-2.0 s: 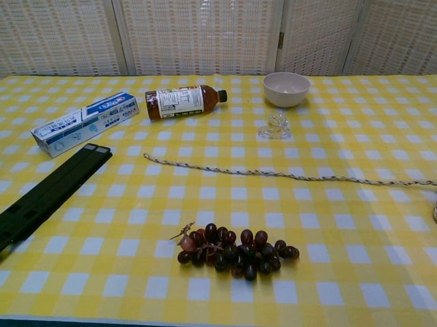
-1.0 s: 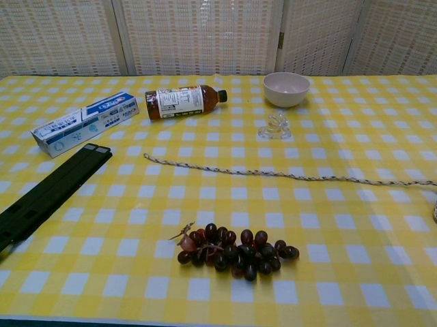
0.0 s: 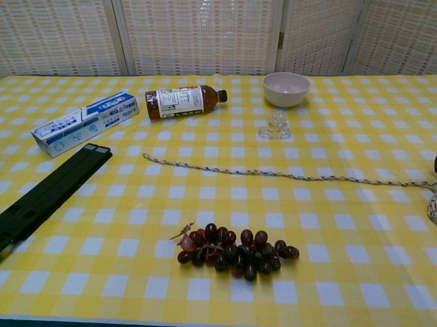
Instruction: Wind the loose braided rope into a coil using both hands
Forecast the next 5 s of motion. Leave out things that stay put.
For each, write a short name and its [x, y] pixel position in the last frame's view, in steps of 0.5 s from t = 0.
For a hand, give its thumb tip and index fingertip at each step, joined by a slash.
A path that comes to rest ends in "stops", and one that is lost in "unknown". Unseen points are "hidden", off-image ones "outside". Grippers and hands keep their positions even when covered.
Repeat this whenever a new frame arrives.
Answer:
speckled braided rope: [329, 178] [369, 181] [377, 168] [371, 155] [374, 152] [376, 153] [377, 155] [378, 157] [370, 147] [335, 128] [279, 116]
left robot hand: outside outside [24, 124]/[54, 74] [121, 132]/[141, 109] [152, 151]/[166, 133] [163, 163]/[171, 150] [164, 164]/[168, 158] [164, 165]/[166, 161] [158, 146]/[160, 142] [145, 89]/[149, 86] [132, 15]/[139, 14]
right robot hand: [436, 199]/[436, 172] [436, 191]/[436, 168] [422, 154]/[410, 134] [411, 143]/[399, 123] [413, 140]/[402, 120] [414, 142]/[402, 123] [415, 146]/[404, 126] [416, 149]/[405, 129] [408, 141]/[397, 119] [372, 127]/[362, 101] [309, 123]/[302, 93]

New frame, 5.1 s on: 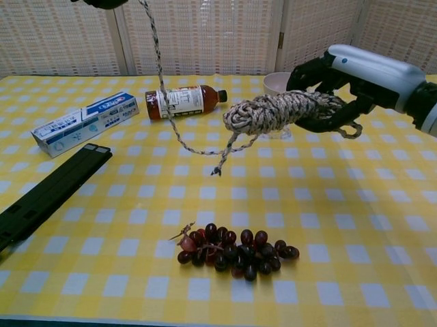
speckled braided rope: [268, 114] [211, 113] [181, 69] [222, 22] [270, 11] [282, 10] [269, 28] [231, 57] [191, 85] [192, 70] [220, 20]
left robot hand: [130, 0]/[137, 0] outside outside [172, 18]/[179, 17] [127, 80]/[131, 75] [103, 89]/[107, 84] [102, 73]/[104, 68] [125, 49]/[128, 45] [162, 14]/[166, 10] [180, 4]/[186, 2] [173, 21]/[176, 15]
right robot hand: [296, 122]/[290, 92] [234, 124]/[233, 95] [196, 88]/[206, 61] [224, 37]/[244, 19] [265, 6]/[283, 0] [279, 8]/[293, 0] [269, 37]/[283, 14] [249, 81]/[259, 48] [215, 108]/[222, 72] [205, 92]/[223, 66] [214, 36]/[236, 26]

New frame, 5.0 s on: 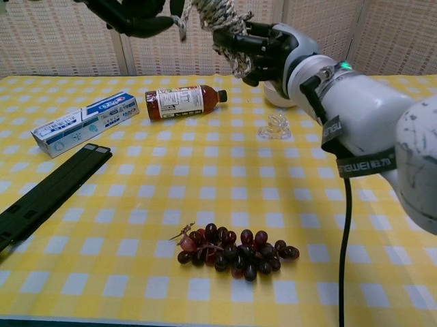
speckled braided rope: [220, 20] [229, 10] [234, 5] [224, 14] [186, 44] [156, 69] [149, 78] [167, 51] [184, 26] [202, 10] [222, 8]
left robot hand: [173, 21]/[176, 15] [162, 72]/[165, 65] [139, 76]/[142, 70] [122, 54]/[125, 48] [127, 36]/[131, 30] [147, 18]/[149, 14] [156, 10]/[159, 5] [151, 10]/[155, 4] [151, 18]/[154, 12] [144, 30]/[148, 14] [140, 42]/[147, 0]
right robot hand: [214, 36]/[236, 26] [218, 3]/[239, 0] [223, 0]/[245, 0] [223, 31]/[236, 0] [212, 70]/[217, 29] [185, 92]/[193, 53] [175, 98]/[186, 65] [178, 70]/[200, 46] [181, 40]/[207, 22] [193, 16]/[220, 5] [205, 4]/[229, 0]

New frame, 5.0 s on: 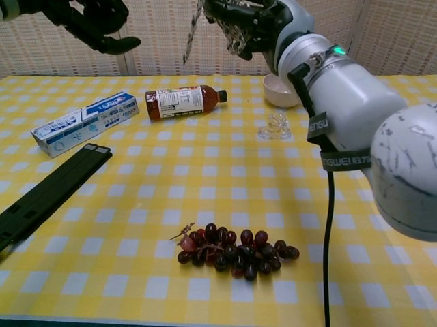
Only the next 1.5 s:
speckled braided rope: [222, 8] [245, 1] [274, 1] [294, 1]
left robot hand: [140, 42]/[147, 0] [82, 61]/[101, 17] [33, 74]/[47, 32] outside
right robot hand: [205, 4]/[229, 0] [254, 0]/[272, 0] [284, 0]/[301, 0] [300, 0]/[315, 0]

